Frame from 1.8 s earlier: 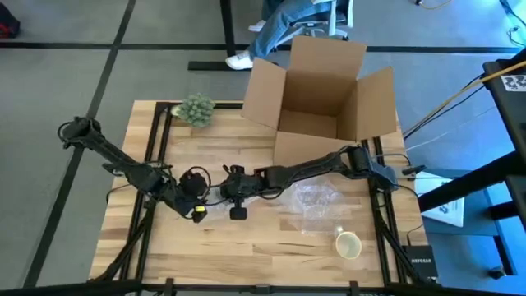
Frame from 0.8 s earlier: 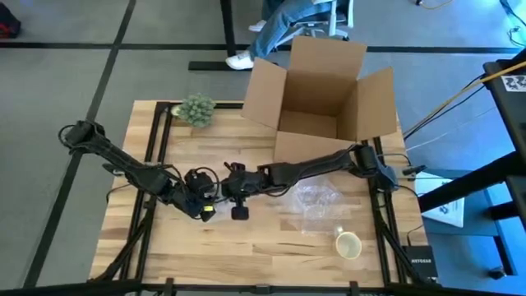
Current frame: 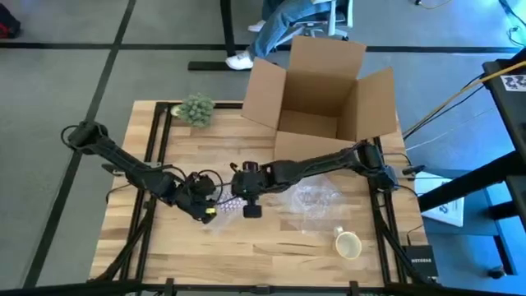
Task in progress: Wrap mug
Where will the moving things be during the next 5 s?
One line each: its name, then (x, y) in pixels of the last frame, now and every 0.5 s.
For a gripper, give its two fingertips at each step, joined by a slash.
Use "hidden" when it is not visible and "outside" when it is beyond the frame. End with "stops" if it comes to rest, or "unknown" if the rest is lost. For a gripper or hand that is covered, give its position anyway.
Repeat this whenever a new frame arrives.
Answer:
left gripper: (218, 205)/(216, 201) (219, 205)/(218, 201) (219, 207)/(218, 202) (219, 207)/(218, 203) (211, 208)/(211, 200) (206, 210)/(208, 198) (218, 212)/(220, 199) (222, 214)/(225, 201) (222, 213)/(224, 205) (219, 215)/(220, 210) (222, 219)/(223, 215)
right gripper: (240, 201)/(240, 187) (238, 207)/(238, 191) (238, 207)/(238, 193) (233, 214)/(232, 201) (231, 211)/(230, 203) (230, 210)/(230, 204) (232, 209)/(232, 201) (237, 208)/(236, 194) (231, 209)/(231, 201) stops

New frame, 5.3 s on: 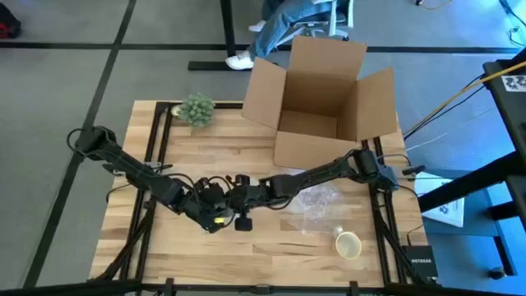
left gripper: (227, 215)/(228, 210) (228, 215)/(229, 211) (229, 216)/(229, 211) (229, 216)/(230, 212) (231, 216)/(231, 212) (233, 213)/(234, 209) (237, 207)/(237, 203) (236, 208)/(236, 204) (238, 215)/(238, 207) (233, 213)/(235, 203) (231, 213)/(234, 201)
right gripper: (232, 208)/(232, 202) (233, 208)/(233, 201) (235, 207)/(236, 197) (243, 198)/(245, 184) (246, 204)/(247, 189) (246, 209)/(247, 197) (246, 206)/(247, 200) (242, 206)/(243, 200) stops

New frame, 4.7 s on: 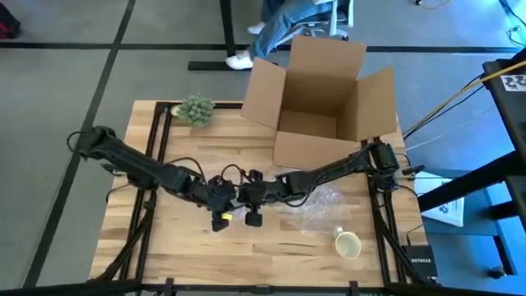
clear bubble wrap sheet: (232, 206) (230, 206) (228, 206) (224, 206) (221, 207) stops
left gripper: (232, 213)/(234, 201) (231, 213)/(234, 201) (231, 213)/(233, 201) (224, 210)/(227, 198) (216, 209)/(220, 196) (219, 211)/(223, 198) (219, 212)/(223, 199) (213, 211)/(218, 198) (207, 211)/(213, 198) (217, 211)/(220, 201) (227, 211)/(228, 206)

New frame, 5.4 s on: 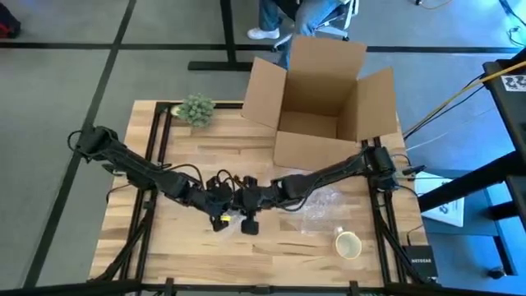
clear bubble wrap sheet: (219, 208) (217, 208) (205, 206) (204, 206) (204, 206) (205, 204) (205, 204) (205, 203) (206, 201) (204, 197) (204, 196)
left gripper: (228, 210)/(229, 206) (227, 210)/(228, 206) (221, 213)/(222, 209) (219, 212)/(220, 208) (219, 212)/(220, 208) (224, 209)/(225, 205) (228, 209)/(230, 204) (221, 208)/(224, 199) (209, 195)/(211, 182) (205, 177)/(205, 164) (202, 167)/(201, 154)
right gripper: (237, 213)/(237, 204) (235, 211)/(235, 205) (237, 209)/(238, 203) (233, 210)/(234, 204) (233, 209)/(233, 203) (235, 204)/(236, 195) (235, 202)/(236, 195) (239, 202)/(240, 193) (247, 204)/(249, 190) (251, 209)/(255, 195) (252, 216)/(257, 202)

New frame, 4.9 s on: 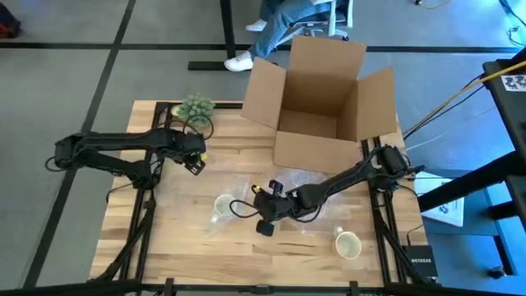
clear bubble wrap sheet: (204, 196) (204, 196) (205, 195) (212, 196) (220, 198) (221, 199) (222, 199) (222, 200) (223, 202) (224, 205) (225, 209)
left gripper: (203, 166)/(201, 153) (199, 170)/(199, 160) (203, 169)/(202, 165) (212, 176)/(212, 172) (219, 194)/(220, 189) (225, 202)/(226, 198) (226, 202)/(227, 198) (227, 202)/(227, 198) (225, 202)/(226, 198) (223, 206)/(224, 202) (221, 212)/(222, 208)
right gripper: (252, 215)/(257, 201) (252, 216)/(257, 202) (250, 216)/(254, 202) (247, 215)/(251, 201) (247, 215)/(251, 201) (248, 211)/(252, 198) (246, 207)/(249, 192) (239, 209)/(241, 195) (235, 213)/(235, 199) (233, 213)/(232, 201) (232, 211)/(231, 201)

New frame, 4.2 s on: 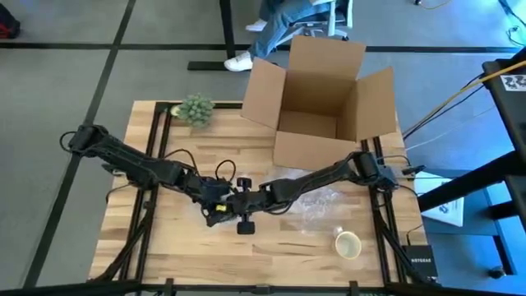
clear bubble wrap sheet: (223, 202) (224, 206) (226, 210) (228, 215) (225, 210) (224, 203) (223, 195) (225, 193) (226, 195) stops
left gripper: (224, 202)/(225, 198) (222, 208)/(223, 204) (220, 214)/(221, 210) (218, 220)/(219, 216) (213, 217)/(215, 212) (211, 208)/(214, 199) (213, 196)/(216, 184) (217, 195)/(220, 181) (216, 197)/(218, 184) (214, 198)/(217, 187) (217, 199)/(219, 191)

